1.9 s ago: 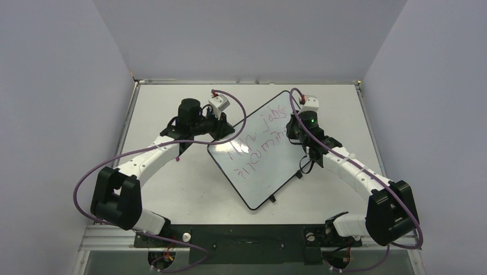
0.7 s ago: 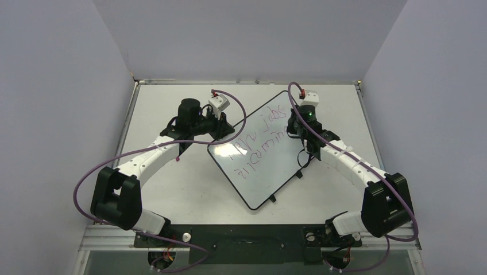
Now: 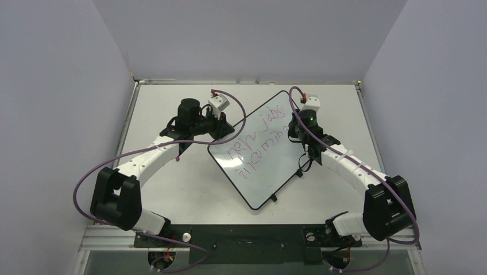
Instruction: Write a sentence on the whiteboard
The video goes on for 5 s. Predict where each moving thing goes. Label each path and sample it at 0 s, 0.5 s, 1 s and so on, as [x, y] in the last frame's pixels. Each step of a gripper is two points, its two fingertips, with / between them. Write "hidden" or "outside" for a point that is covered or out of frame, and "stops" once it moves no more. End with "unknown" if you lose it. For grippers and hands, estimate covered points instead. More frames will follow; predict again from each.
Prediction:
robot's left gripper: [232, 127]/[234, 129] [232, 127]/[234, 129] [231, 127]/[233, 129] [231, 127]/[233, 129] [232, 127]/[233, 129] [231, 128]/[235, 133] [229, 125]/[235, 132] [219, 113]/[228, 119] [197, 107]/[208, 110] [174, 118]/[183, 117] [163, 138]/[171, 134]
robot's right gripper: [290, 125]/[292, 125] [290, 129]/[292, 129] [286, 130]/[288, 130] [295, 124]/[298, 124] [302, 124]/[305, 124] [303, 124]/[306, 125] stops

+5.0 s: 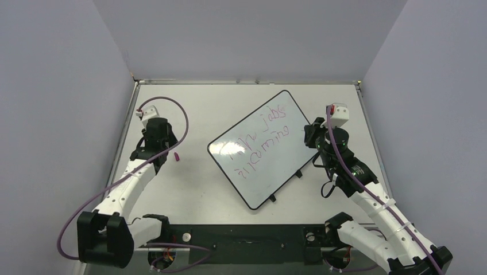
magenta marker cap: [177, 157] [177, 157] [177, 157] [178, 157] hidden hidden hidden hidden [203, 136] [231, 145] [245, 156]
robot's left gripper: [162, 141]/[171, 137] [167, 157]/[175, 153] [173, 158]/[178, 156] [179, 156]/[181, 156] [189, 156]/[193, 155] [190, 155]/[193, 155] [190, 154]/[192, 154] [181, 138]/[183, 138] [197, 134]/[199, 135] [229, 146]/[231, 147] [243, 155]/[244, 157]
robot's right gripper: [306, 126]/[309, 126] [306, 126]/[309, 127] [306, 127]/[309, 127] [306, 127]/[309, 127] [306, 127]/[309, 127] [306, 127]/[309, 128] [306, 128]/[309, 128] [301, 128]/[304, 129] [281, 122]/[284, 121] [265, 128]/[266, 127] [257, 140]/[258, 139]

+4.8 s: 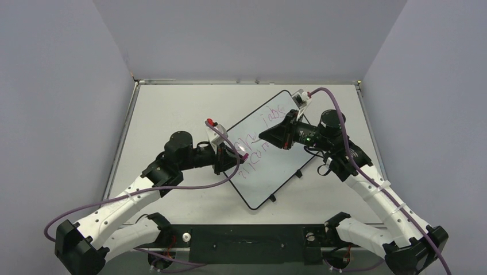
white marker pen: [271, 136] [269, 142] [269, 143] [267, 143] [268, 141] [268, 139] [267, 140] [267, 142] [266, 144] [263, 147] [262, 148]
robot's right gripper: [259, 135]/[261, 134] [257, 145]/[258, 143] [257, 144]/[258, 142] [255, 145]/[256, 144] [256, 142]/[257, 141] [256, 140]/[257, 138] [255, 141]/[257, 139] [256, 143]/[257, 141] [255, 146]/[256, 144] [252, 151]/[254, 149] [252, 152]/[253, 150]

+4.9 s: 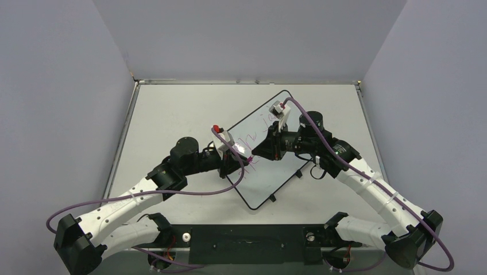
white marker pen: [262, 148] [262, 146] [263, 144] [264, 138] [265, 129] [264, 126] [283, 124] hidden [326, 175] stops
magenta marker cap: [250, 159] [251, 156] [251, 154] [252, 147] [253, 137] [253, 133] [274, 134] hidden [321, 185] [318, 185] [316, 185]
robot's left gripper: [247, 159]/[248, 161] [248, 160]/[249, 162] [250, 157]/[251, 159] [252, 143]/[254, 146] [253, 136]/[255, 138] [252, 131]/[254, 133] [243, 108]/[252, 120] [228, 109]/[240, 119] [201, 103]/[214, 107] [196, 104]/[210, 107] [183, 104]/[197, 104]
robot's right gripper: [252, 152]/[253, 150] [251, 154]/[252, 152] [251, 151]/[252, 150] [252, 137]/[254, 136] [252, 129]/[254, 129] [249, 125]/[252, 125] [272, 123]/[274, 123] [322, 139]/[324, 140] [328, 172]/[330, 174] [320, 173]/[335, 184] [331, 146]/[350, 162]

